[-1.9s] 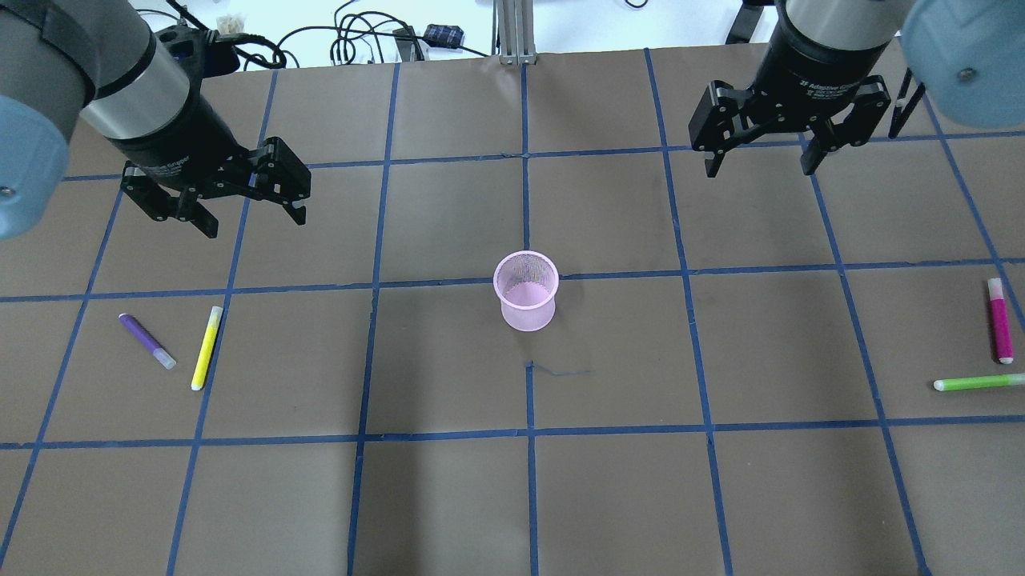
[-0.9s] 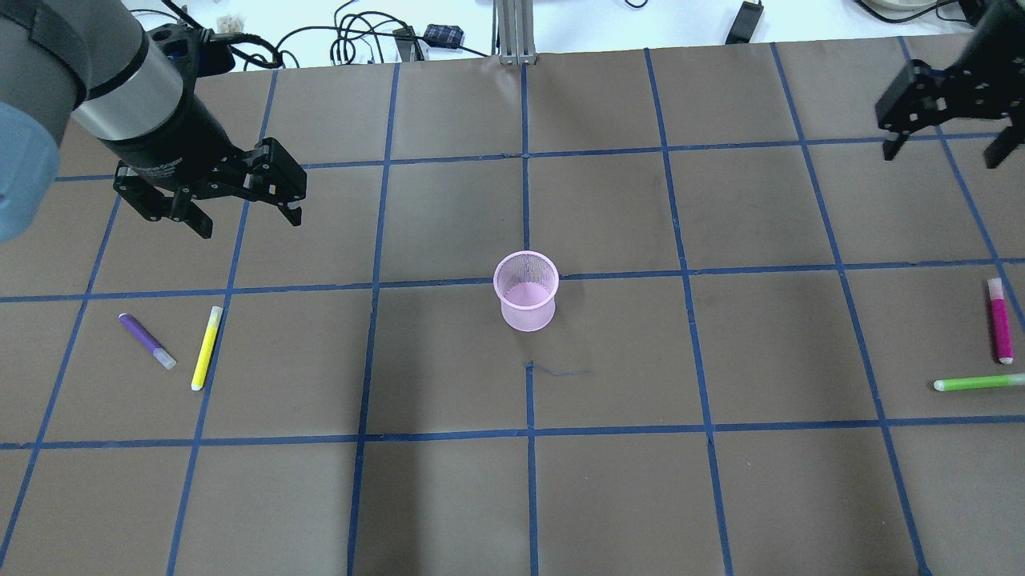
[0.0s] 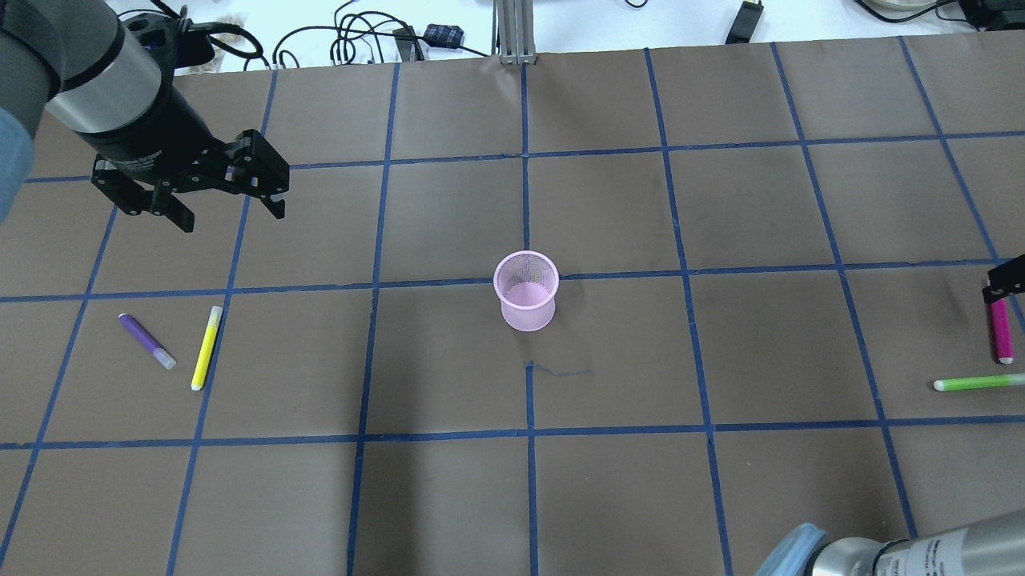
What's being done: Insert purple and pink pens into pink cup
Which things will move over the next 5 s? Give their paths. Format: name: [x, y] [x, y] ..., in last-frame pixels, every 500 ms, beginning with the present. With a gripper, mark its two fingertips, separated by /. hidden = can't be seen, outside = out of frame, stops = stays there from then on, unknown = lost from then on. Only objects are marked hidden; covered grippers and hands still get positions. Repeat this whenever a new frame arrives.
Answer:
pink pen: [999, 320] [999, 320] [999, 320] [995, 320] [998, 318] [985, 287] [844, 247] [652, 259] [512, 285] [496, 269] [503, 262]
purple pen: [147, 341] [147, 341] [147, 341] [147, 341] [147, 341] [147, 341] [147, 341] [148, 338] [142, 327] [124, 276] [134, 238]
robot's left gripper: [196, 225]/[278, 212] [93, 233]/[172, 205] [21, 277]/[92, 241] [21, 308]/[82, 273] [62, 316]/[114, 279] [101, 324]/[144, 288] [115, 330]/[152, 299] [132, 324]/[148, 311] [122, 309]/[131, 302] [101, 258]/[111, 251] [110, 195]/[122, 189]
robot's right gripper: [990, 297]/outside [980, 323]/outside [984, 346]/[1023, 350] [989, 349]/[1014, 352] [999, 353]/[1010, 355] [1009, 322]/[1021, 323] [836, 266]/[848, 269] [630, 273]/[640, 281] [472, 293]/[479, 306] [460, 268]/[465, 281] [477, 258]/[481, 270]

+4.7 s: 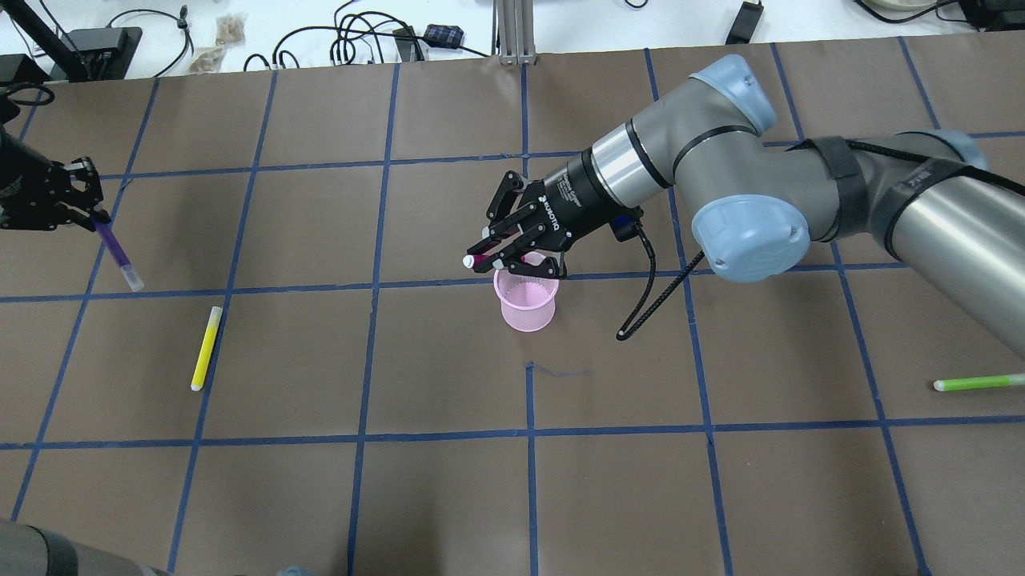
pink pen: [501, 259] [504, 263] [507, 267] [519, 276] [519, 289] [519, 290] [519, 290] hidden hidden hidden hidden
purple pen: [117, 251] [144, 230] [171, 209] [189, 201] [219, 183] [334, 179] [440, 188] hidden hidden hidden hidden
robot's left gripper: [98, 228]/[108, 222] [124, 184]/[135, 179] [152, 172]/[164, 167] [168, 167]/[180, 163] [195, 146]/[207, 141] [307, 129]/[319, 124] [410, 147]/[421, 141] [471, 186]/[482, 180] [488, 222]/[499, 216] [487, 239]/[498, 232] [472, 237]/[524, 210]
robot's right gripper: [470, 258]/[475, 270] [474, 259]/[478, 270] [475, 263]/[478, 274] [491, 254]/[497, 272] [525, 191]/[542, 247] [627, 141]/[665, 194] [772, 133]/[847, 161] [770, 144]/[856, 149] [741, 147]/[822, 147] stops

